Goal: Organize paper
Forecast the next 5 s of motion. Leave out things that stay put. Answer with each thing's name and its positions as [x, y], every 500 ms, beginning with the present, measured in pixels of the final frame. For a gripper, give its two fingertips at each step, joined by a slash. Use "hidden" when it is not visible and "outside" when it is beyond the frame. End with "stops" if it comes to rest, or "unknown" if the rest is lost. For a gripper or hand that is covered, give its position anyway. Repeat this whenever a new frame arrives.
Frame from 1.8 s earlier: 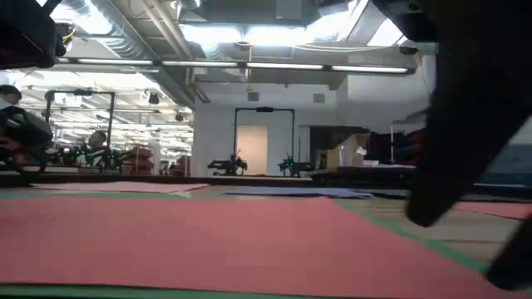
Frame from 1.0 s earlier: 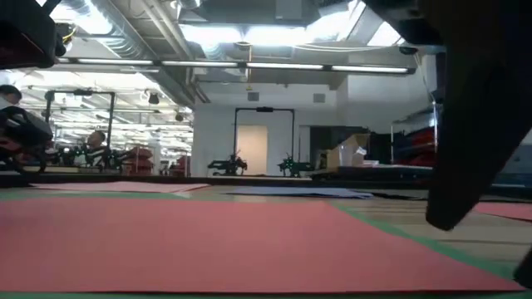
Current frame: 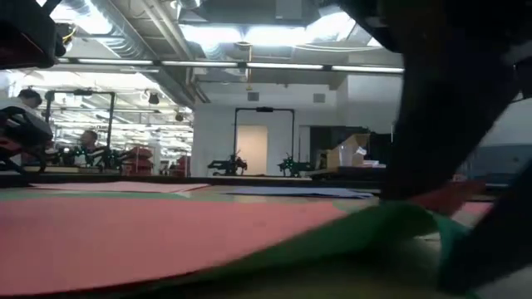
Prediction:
red paper sheet: [166, 234] [166, 225] [165, 217] [158, 218] [166, 234] [158, 221] [193, 234] [211, 249] [213, 224] [211, 205] [209, 191]
green paper sheet: [208, 243] [201, 231] [197, 223] [204, 228] [213, 244] [208, 231] [214, 240] [218, 248] stops
right gripper: [394, 212]/[449, 284] [407, 208]/[454, 263] [418, 206]/[456, 243] [424, 214]/[441, 227] [445, 228]/[476, 260] [411, 216]/[505, 284] [439, 223]/[530, 291] [411, 208]/[494, 261] [383, 208]/[426, 234] [349, 209]/[363, 218] [313, 205]/[321, 213]

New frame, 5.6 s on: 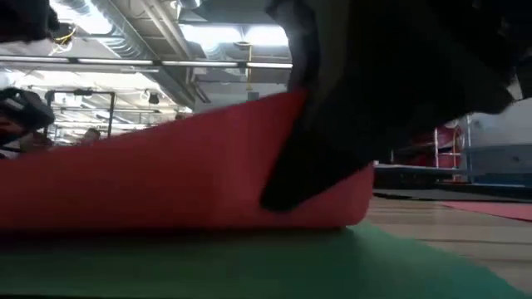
red paper sheet: [208, 173] [213, 155] [224, 113] [238, 97] [258, 86] [277, 74] [301, 71] [341, 100] [329, 111] [302, 110] [347, 94]
right gripper: [271, 199]/[274, 206] [284, 163]/[287, 169] [343, 54]/[345, 58] [381, 6]/[383, 10] outside outside outside [399, 0]/[402, 0] outside outside outside

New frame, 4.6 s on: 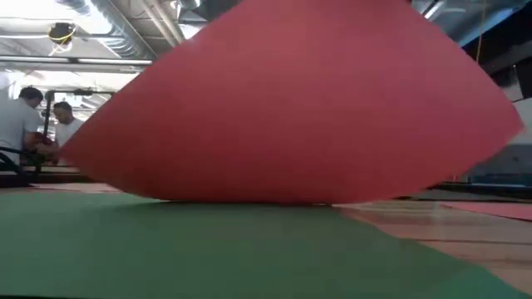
red paper sheet: [298, 110] [359, 90] [399, 117] [439, 145] [462, 179] [486, 214] [474, 229] [448, 235] [425, 237] [419, 233] [409, 214]
right gripper: outside outside outside [434, 55]/[431, 58] outside outside outside outside outside outside [504, 126]/[501, 130]

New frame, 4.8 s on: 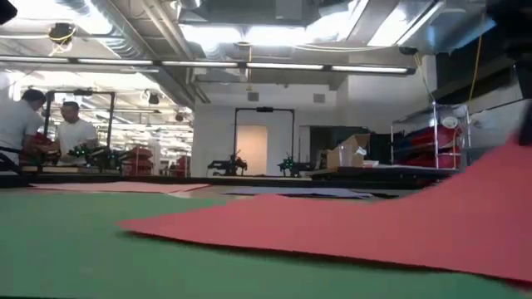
red paper sheet: [407, 223] [424, 185] [447, 161] [428, 210] [416, 213] [416, 213] [416, 213] [416, 213] [418, 212] [420, 211] [422, 210]
green paper sheet: [218, 248] [218, 248] [218, 248] [218, 248] [218, 248] [217, 248] [213, 241] [209, 234] [206, 228] [200, 224] [192, 220]
left gripper: outside outside outside [65, 84]/[71, 79] [165, 158]/[171, 152] [226, 177]/[232, 173] [240, 190]/[246, 186] [254, 202]/[260, 199] [262, 205]/[267, 202] stops
right gripper: [524, 138]/[521, 142] [472, 86]/[469, 90] [456, 27]/[454, 31] outside outside outside outside [529, 173]/[530, 179] outside outside [478, 149]/[530, 168]

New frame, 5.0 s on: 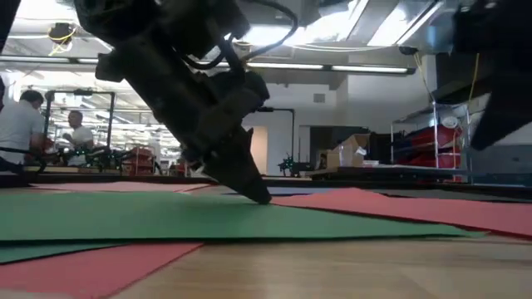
green paper sheet: [191, 218] [199, 238] [190, 251] stops
left gripper: [263, 203]/[269, 199] [234, 208]/[240, 204] [173, 129]/[180, 124] [142, 169]/[148, 164] [149, 168]/[156, 163] [153, 166]/[160, 161] [144, 167]/[151, 162] [136, 167]/[142, 162] [129, 168]/[136, 163] [127, 171]/[134, 166] [126, 172]/[133, 167]
right gripper: [476, 146]/[530, 166] [505, 180]/[530, 191] outside outside outside outside outside outside outside outside outside

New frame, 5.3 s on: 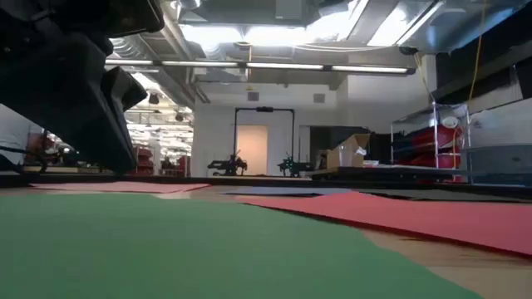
red paper sheet: [422, 218] [422, 218] [420, 220] [432, 237] [432, 237] [414, 241] [407, 243] [413, 242] [451, 234] stops
green paper sheet: [190, 251] [190, 251] [190, 251] [201, 251] [201, 251] [177, 251] [168, 252] stops
left gripper: [126, 172]/[134, 167] [190, 167]/[196, 163] [215, 208]/[221, 204] [241, 206]/[247, 203] [242, 205]/[248, 202] [191, 188]/[197, 184] [135, 174]/[143, 169] [88, 187]/[99, 181] [75, 199]/[88, 191] stops
right gripper: outside outside outside outside [414, 146]/[420, 151] [384, 156]/[393, 159] [349, 176]/[356, 178] [353, 197]/[358, 198] [402, 202]/[407, 203] [343, 169]/[347, 171] [332, 207]/[338, 208]

